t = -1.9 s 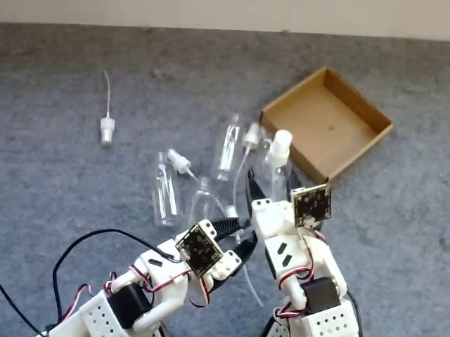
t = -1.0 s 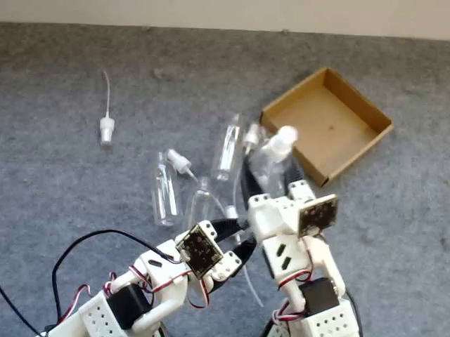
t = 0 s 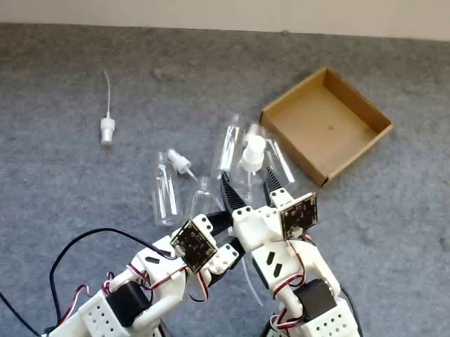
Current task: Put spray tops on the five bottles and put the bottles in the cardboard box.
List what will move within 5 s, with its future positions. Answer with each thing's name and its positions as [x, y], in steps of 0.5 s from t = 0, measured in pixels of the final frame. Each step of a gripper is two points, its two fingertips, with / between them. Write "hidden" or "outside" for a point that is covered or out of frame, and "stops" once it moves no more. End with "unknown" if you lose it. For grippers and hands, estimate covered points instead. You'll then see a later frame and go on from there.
clear bottle with white spray top: [250, 171] [272, 154] [295, 138] [286, 142] [276, 146] [266, 152] [255, 160] [249, 161] [251, 168] [305, 149] [340, 112]
left gripper: [240, 211]/[247, 221] [247, 217]/[258, 225] [254, 224]/[269, 230] [252, 217]/[266, 224] [250, 210]/[263, 219] [247, 202]/[258, 212] [242, 196]/[252, 206] [244, 202]/[254, 211] [234, 194]/[246, 200] [230, 192]/[245, 195] [229, 194]/[245, 195]
right gripper: [224, 171]/[268, 168] [244, 151]/[292, 150] [264, 131]/[317, 131] [254, 136]/[307, 137] [244, 141]/[297, 143] [234, 148]/[286, 149] [225, 156]/[275, 154] [218, 157]/[271, 155] [221, 159]/[273, 161] [280, 135]/[325, 141] [317, 102]/[358, 110]

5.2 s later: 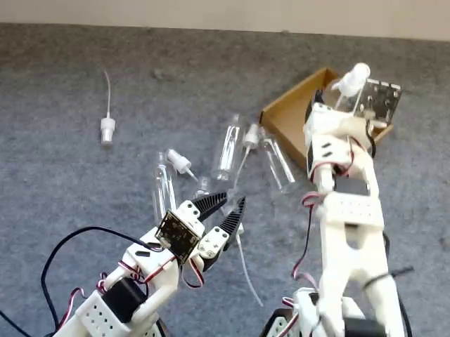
clear bottle with white spray top: [342, 97] [334, 75] [326, 74] [334, 79] [334, 80] [336, 80] [338, 81] [338, 81] hidden [338, 81] [338, 81]
left gripper: [229, 195]/[245, 197] [229, 195]/[245, 197] [229, 195]/[245, 197] [228, 194]/[244, 197] [224, 192]/[240, 194] [224, 192]/[240, 194] [224, 192]/[240, 194] [224, 192]/[240, 194] [224, 192]/[240, 194] [192, 172]/[208, 172] [172, 160]/[188, 158]
right gripper: [319, 90]/[359, 98] [313, 71]/[351, 78] [309, 70]/[344, 76] [318, 74]/[352, 81] [317, 77]/[352, 83] [317, 77]/[358, 84] [317, 78]/[364, 86] [322, 71]/[370, 79] [326, 73]/[378, 74] [324, 93]/[378, 91] [291, 116]/[342, 112]

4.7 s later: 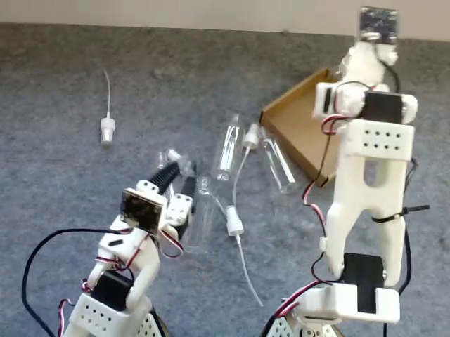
clear plastic bottle: [277, 162] [277, 162] hidden hidden [277, 162] [276, 163] [274, 164] [274, 164] [274, 164] [274, 163] [279, 147]
left gripper: [179, 164]/[195, 164] [168, 157]/[184, 155] [165, 155]/[181, 152] stops
right gripper: [323, 100]/[378, 98] [270, 126]/[318, 120] [250, 145]/[297, 136] [246, 154]/[292, 144] [246, 156]/[291, 146] [250, 166]/[292, 154] [249, 169]/[290, 158] [251, 169]/[287, 158] [253, 170]/[285, 160] [254, 169]/[285, 159] [256, 154]/[290, 144]

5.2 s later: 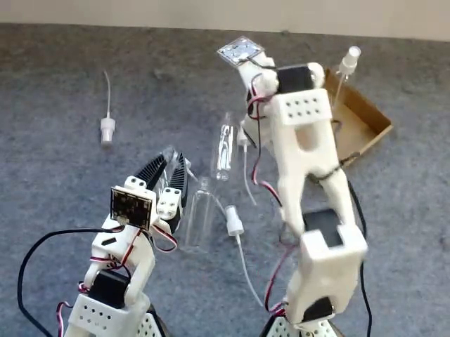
clear plastic bottle: [278, 139] [287, 159] [294, 184] [290, 189] [292, 193] [292, 196] stops
left gripper: [165, 155]/[181, 152] [166, 155]/[182, 153] [186, 167]/[200, 169] [186, 172]/[199, 174] [176, 180]/[188, 183] [133, 164]/[148, 166] [146, 164]/[159, 167] [159, 156]/[175, 159] [171, 145]/[195, 151] [167, 153]/[201, 152] [161, 163]/[188, 154]
right gripper: [255, 146]/[292, 136] [271, 178]/[309, 163] [273, 183]/[314, 176] [269, 183]/[310, 180] [271, 183]/[311, 184] [272, 181]/[314, 183] [273, 180]/[314, 182] [273, 180]/[314, 182] [271, 184]/[312, 185] stops

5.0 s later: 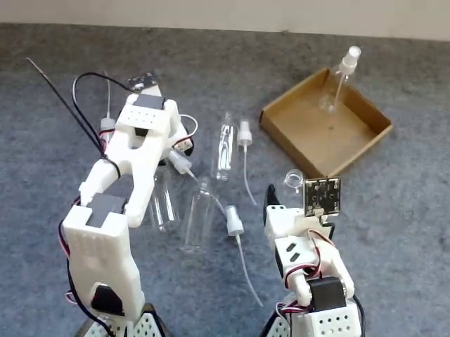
clear plastic bottle: [291, 199] [291, 199] [291, 198] [290, 195] [286, 193] [274, 195] [262, 197] stops
white spray top with tube: [189, 171] [188, 174] [187, 172] [188, 161] [195, 143] [211, 124] [227, 105] [240, 112] [252, 119] [264, 126] [265, 139]
left gripper: [161, 163]/[188, 154] [168, 166]/[188, 161] [173, 161]/[190, 159] [175, 149]/[193, 147] [182, 130]/[202, 128] [197, 108]/[222, 109] [212, 86]/[241, 90] [225, 94]/[257, 100] [238, 102]/[272, 110] [251, 110]/[288, 120] [253, 126]/[286, 135]
right gripper: [271, 184]/[312, 185] [271, 184]/[312, 185] [271, 182]/[312, 183] [271, 177]/[312, 179] [266, 174]/[306, 174] [253, 176]/[290, 172] [240, 179]/[274, 169] stops

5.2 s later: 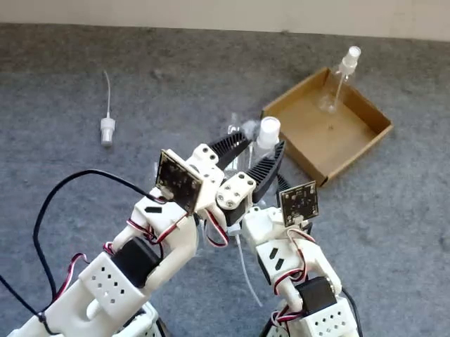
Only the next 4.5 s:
white spray top with tube: [266, 144] [263, 150] [259, 157] [258, 160] [258, 158] [261, 161] [263, 165] [264, 168] [264, 171] [268, 175]
left gripper: [253, 132]/[285, 141] [250, 139]/[280, 148] [247, 147]/[276, 155] [246, 150]/[274, 159] [246, 148]/[275, 157] [250, 152]/[277, 160] [252, 157]/[278, 166] [247, 160]/[277, 171] [230, 153]/[271, 168] [224, 147]/[265, 161]

